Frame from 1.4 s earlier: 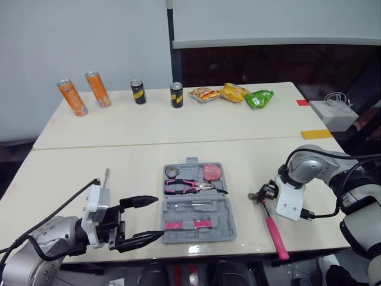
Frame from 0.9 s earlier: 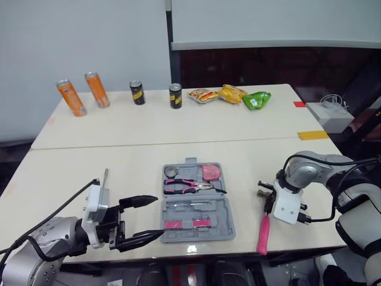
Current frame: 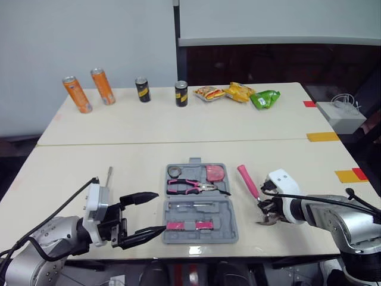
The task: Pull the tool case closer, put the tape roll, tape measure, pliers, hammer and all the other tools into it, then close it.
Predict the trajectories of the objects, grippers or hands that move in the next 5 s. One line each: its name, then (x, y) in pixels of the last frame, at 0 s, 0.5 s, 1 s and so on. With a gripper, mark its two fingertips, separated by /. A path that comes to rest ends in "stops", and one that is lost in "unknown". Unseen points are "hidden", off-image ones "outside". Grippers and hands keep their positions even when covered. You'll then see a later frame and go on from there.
pink-handled hammer: (255, 195) (254, 196) (253, 196) (249, 197) (233, 198) (217, 198) (206, 204) (196, 212) (186, 213) (184, 215) (182, 218)
grey tool case: (197, 203) (197, 203) (197, 203) (197, 203) (197, 203) (197, 203) (197, 203) (193, 203) (187, 203) stops
left gripper: (159, 195)/(167, 227) (157, 196)/(162, 229) (154, 197)/(157, 232) (149, 198)/(150, 233) (132, 196)/(132, 231) (114, 195)/(115, 229) (115, 199)/(115, 234) (114, 203)/(114, 239) (113, 205)/(114, 240) (112, 207)/(113, 242) (112, 209)/(113, 243)
right gripper: (259, 206)/(264, 203) (256, 206)/(261, 202) (253, 206)/(259, 202) (249, 205)/(255, 201) (240, 202)/(243, 198) (230, 200)/(232, 195) (220, 204)/(219, 200) (207, 212)/(207, 208) (197, 214)/(197, 210) (194, 217)/(194, 212) (190, 218)/(191, 214)

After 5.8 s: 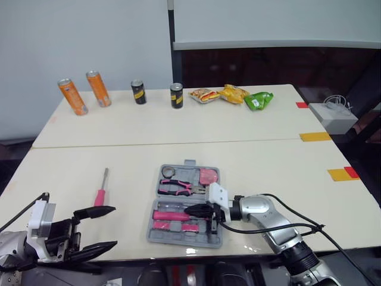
pink-handled screwdriver: (102, 194) (102, 194) (102, 194) (102, 194) (102, 194) (102, 194) (102, 194) (102, 194) (102, 194) (103, 195) (118, 202)
left gripper: (116, 208)/(118, 242) (117, 204)/(120, 236) (109, 197)/(120, 218) (84, 210)/(100, 222) (62, 228)/(80, 235) (73, 220)/(80, 225) (93, 205)/(84, 208) (114, 191)/(89, 192) (115, 194)/(91, 195) (110, 196)/(97, 196) (120, 202)/(116, 205)
right gripper: (184, 212)/(185, 209) (183, 213)/(184, 211) (201, 204)/(203, 199) (247, 225)/(254, 204) (262, 228)/(272, 204) (255, 222)/(262, 195) (243, 215)/(246, 184) (232, 208)/(229, 173) (228, 202)/(227, 168) (226, 200)/(227, 166) (237, 206)/(236, 171)

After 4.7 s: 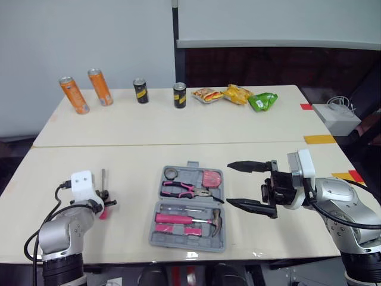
pink-handled screwdriver: (103, 195) (127, 207) (152, 220) (174, 231) (184, 236) (187, 236) (187, 237) stops
left gripper: (106, 196)/(100, 197) (130, 206)/(126, 210) (154, 217)/(153, 223) (175, 227)/(176, 236) (185, 234)/(186, 241) (187, 234)/(189, 241) (187, 234)/(188, 241) (186, 232)/(187, 237) (184, 229)/(186, 234) (184, 229)/(185, 232) (183, 226)/(184, 229)
right gripper: (226, 200)/(227, 166) (244, 210)/(243, 174) (262, 220)/(259, 183) (278, 228)/(272, 190) (285, 231)/(277, 192) (287, 231)/(280, 192) (287, 231)/(280, 192) (285, 230)/(278, 192) (282, 229)/(277, 191) (280, 228)/(276, 191) (275, 226)/(273, 189)

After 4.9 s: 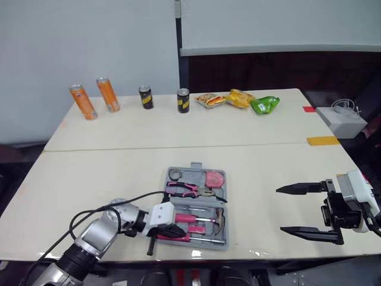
pink-handled hammer: (191, 220) (191, 220) (191, 220) (191, 220) (191, 220) (191, 220) (191, 220) (195, 223) (200, 229) stops
pink-handled screwdriver: (189, 238) (189, 240) (188, 241) (188, 241) (188, 241) (188, 240) (188, 239) (193, 243) (199, 251) (200, 252) (201, 254)
grey tool case: (194, 208) (194, 208) (192, 209) (192, 209) (192, 209) (192, 208) (192, 207) (195, 210) (201, 216) stops
left gripper: (185, 232)/(186, 235) (175, 202)/(176, 204) (127, 192)/(135, 197) (99, 212)/(116, 224) (136, 193)/(139, 200) (149, 195)/(151, 200) (163, 197)/(163, 199) (165, 203)/(164, 204) (169, 210)/(168, 212) stops
right gripper: (280, 228)/(276, 191) (258, 215)/(263, 183) (242, 209)/(256, 189) (274, 232)/(288, 212) (245, 207)/(249, 198) (233, 206)/(235, 200) (221, 204)/(221, 202) (223, 205)/(224, 203) (229, 209)/(229, 207) (229, 210)/(229, 208) (235, 213)/(235, 212)

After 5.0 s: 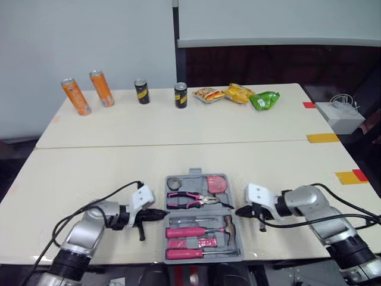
grey tool case: (201, 218) (201, 218) (201, 218) (201, 218) (201, 218) (200, 218) (196, 217) (193, 216) (192, 221) (193, 230) (195, 240)
left gripper: (169, 212)/(168, 214) (147, 194)/(150, 198) (102, 213)/(116, 231) (136, 212)/(143, 227) (171, 224)/(172, 228) (177, 231)/(177, 233) (175, 234)/(175, 236) (173, 237)/(173, 239) (165, 229)/(167, 234) (153, 213)/(158, 222) (141, 197)/(149, 211)
right gripper: (235, 213)/(235, 212) (254, 201)/(255, 197) (294, 237)/(304, 213) (266, 214)/(274, 195) (233, 193)/(241, 181) (225, 194)/(233, 187) (219, 192)/(224, 187) (213, 189)/(215, 187) (219, 197)/(221, 189) (233, 212)/(235, 193) (248, 228)/(250, 197)

